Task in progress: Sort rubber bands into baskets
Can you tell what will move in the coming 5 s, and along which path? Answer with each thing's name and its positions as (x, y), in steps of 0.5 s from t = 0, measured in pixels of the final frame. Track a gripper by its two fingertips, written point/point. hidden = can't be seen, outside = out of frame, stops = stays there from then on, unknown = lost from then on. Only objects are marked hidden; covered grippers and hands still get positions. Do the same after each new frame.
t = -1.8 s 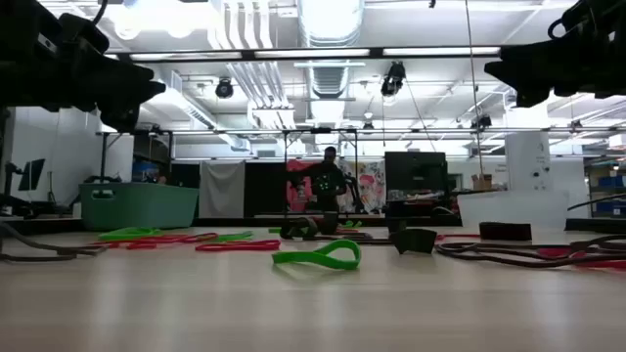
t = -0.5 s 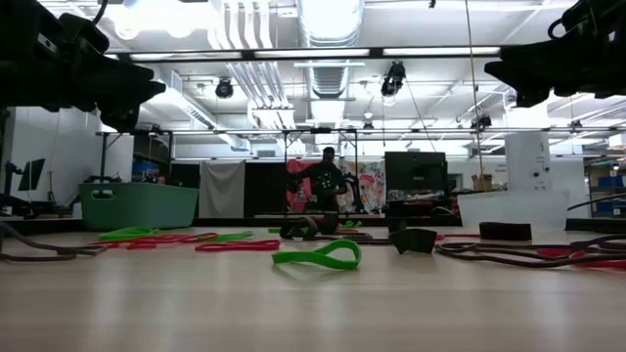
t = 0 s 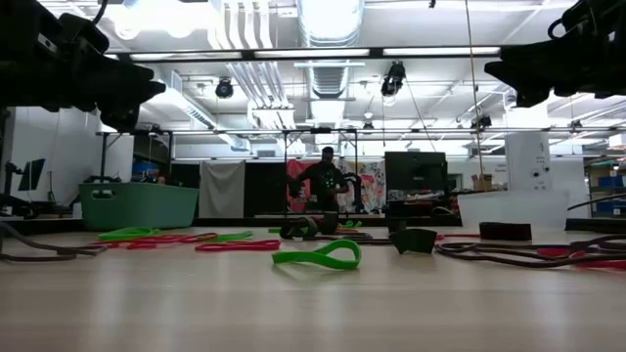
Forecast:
robot's left gripper: (161, 87)/(152, 77) (161, 87)/(152, 77) (161, 87)/(152, 77) (161, 55)/(152, 42) (164, 49)/(157, 35) (181, 96)/(178, 80) (146, 126)/(149, 118) (122, 185)/(126, 183) (120, 218)/(130, 222) (120, 234)/(127, 240) (124, 239)/(124, 239)
robot's right gripper: (501, 68)/(488, 77) (501, 68)/(488, 77) (501, 68)/(488, 77) (501, 68)/(488, 77) (495, 61)/(485, 78) (487, 33)/(480, 51) (468, 40)/(465, 57) (461, 44)/(457, 59) (461, 46)/(458, 60) stops

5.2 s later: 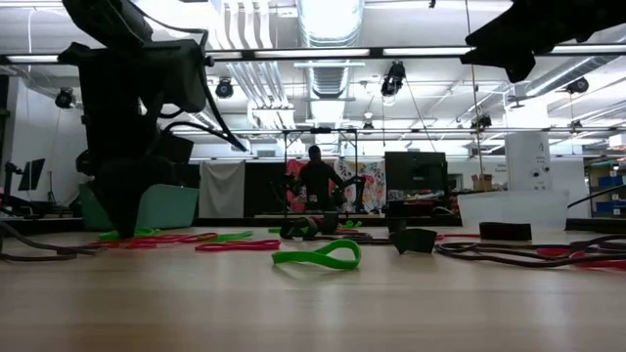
green rubber band: (129, 234) (129, 234) (129, 234) (129, 234) (129, 234) (129, 234) (129, 234) (128, 230) (127, 224) (98, 116) hidden
robot's left gripper: (128, 235)/(128, 235) (140, 207)/(140, 207) (113, 235)/(118, 239) (118, 247)/(118, 247) (158, 183)/(158, 183) (129, 215)/(133, 218) (116, 239)/(122, 245) (121, 243)/(121, 243) (132, 216)/(132, 216) (105, 130)/(105, 130) outside
robot's right gripper: (464, 53)/(460, 67) (469, 65)/(465, 78) (469, 66)/(465, 79) (469, 66)/(465, 79) (471, 71)/(467, 84) (472, 75)/(469, 88) (474, 84)/(471, 96) (476, 92)/(474, 105) (477, 97)/(476, 111) (477, 100)/(476, 113) (475, 105)/(474, 118)

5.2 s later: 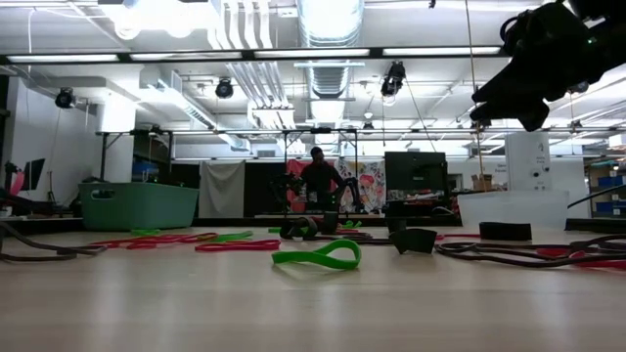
wide black rubber band: (397, 228) (397, 228) (397, 228) (397, 228) (397, 228) (397, 228) (397, 228) (397, 228) (399, 219) (418, 187) (484, 156)
robot's left gripper: outside outside outside (88, 89)/(62, 73) (223, 97)/(215, 91) (214, 91)/(211, 87) (207, 102)/(204, 99) (207, 105)/(203, 102) (212, 99)/(209, 96) (217, 91)/(215, 88) (226, 78)/(223, 74)
robot's right gripper: (475, 107)/(474, 120) (473, 103)/(472, 117) (473, 103)/(472, 117) (465, 105)/(468, 115) (443, 82)/(451, 94) (418, 114)/(427, 114) (394, 185)/(396, 180) (394, 227)/(397, 222) (393, 231)/(393, 231) (422, 170)/(422, 170) (480, 165)/(480, 165)

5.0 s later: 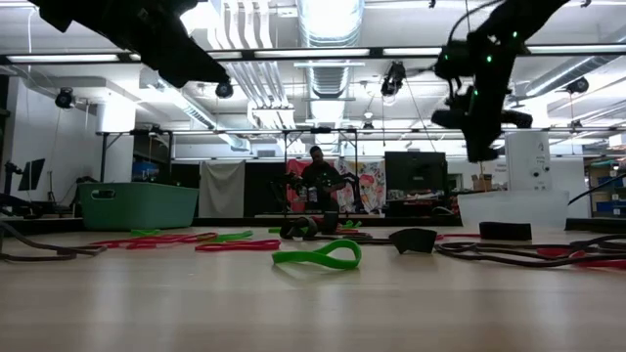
wide black rubber band: (483, 154) (498, 183) hidden hidden hidden hidden hidden hidden hidden hidden hidden
long red rubber band: (154, 240) (154, 240) (154, 240) (154, 240) (154, 240) (154, 240) (160, 229) (181, 199) (201, 169) (201, 157) (184, 162)
robot's left gripper: (226, 78)/(223, 74) (225, 78)/(223, 74) (225, 79)/(223, 73) (218, 91)/(218, 84) (198, 144)/(198, 137) (184, 213)/(183, 213) (179, 247)/(177, 254) (183, 239)/(183, 239) (209, 133)/(209, 133) (208, 101)/(208, 101) (185, 122)/(185, 122)
robot's right gripper: (476, 162)/(477, 162) (487, 186)/(492, 185) (474, 170)/(487, 168) (426, 110)/(433, 114) (405, 107)/(410, 113) (406, 108)/(410, 114) (408, 114)/(412, 119) (404, 115)/(409, 119) (395, 123)/(400, 128) (392, 119)/(397, 123) (388, 110)/(393, 115)

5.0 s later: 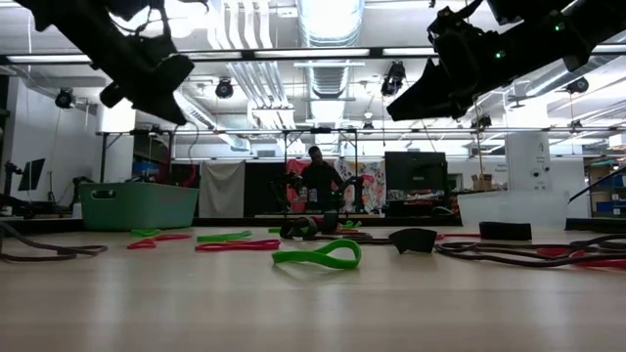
long red rubber band: (183, 162) (166, 160) (156, 168) (161, 184) (160, 190) hidden hidden hidden hidden hidden hidden
robot's left gripper: (183, 124)/(183, 124) (168, 119)/(168, 119) (156, 134)/(156, 134) (159, 161)/(159, 161) (152, 166)/(153, 167) (162, 150)/(171, 151) (154, 110)/(158, 99) (27, 104)/(21, 85) (34, 169)/(29, 165) (46, 198)/(40, 198) (60, 196)/(35, 200)
robot's right gripper: (388, 110)/(393, 115) (388, 113)/(393, 117) (391, 124)/(396, 127) (401, 142)/(406, 144) (403, 147)/(409, 149) (402, 144)/(408, 147) (398, 138)/(405, 144) (391, 125)/(397, 132) (383, 110)/(389, 117) (380, 110)/(387, 115) (401, 129)/(406, 133)

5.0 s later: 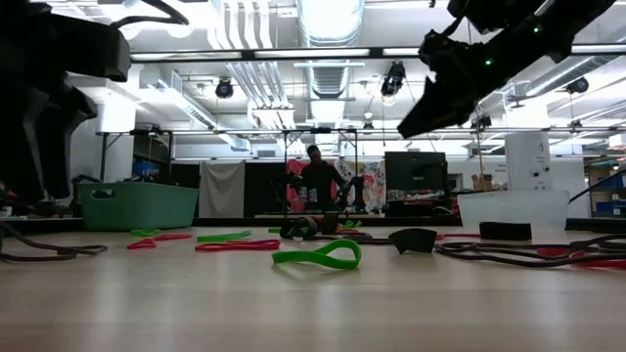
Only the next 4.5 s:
long thin dark rubber band: (44, 246) (44, 246) (44, 246) (44, 251) (59, 235) (131, 156) (180, 144) (229, 132) (259, 127) (256, 134)
robot's left gripper: (60, 196)/(35, 200) (57, 209)/(28, 218) (61, 229)/(29, 238) (49, 243)/(24, 250) (54, 236)/(54, 236) (151, 104)/(151, 104) (200, 51)/(200, 51) (246, 53)/(246, 53) (248, 65)/(248, 65) (254, 64)/(254, 64)
robot's right gripper: (401, 129)/(406, 133) (404, 115)/(409, 120) (404, 120)/(408, 125) (404, 122)/(408, 127) (404, 122)/(408, 127) (395, 110)/(400, 115) (345, 91)/(347, 100) (308, 84)/(308, 94) (311, 76)/(309, 89) (303, 75)/(301, 94)

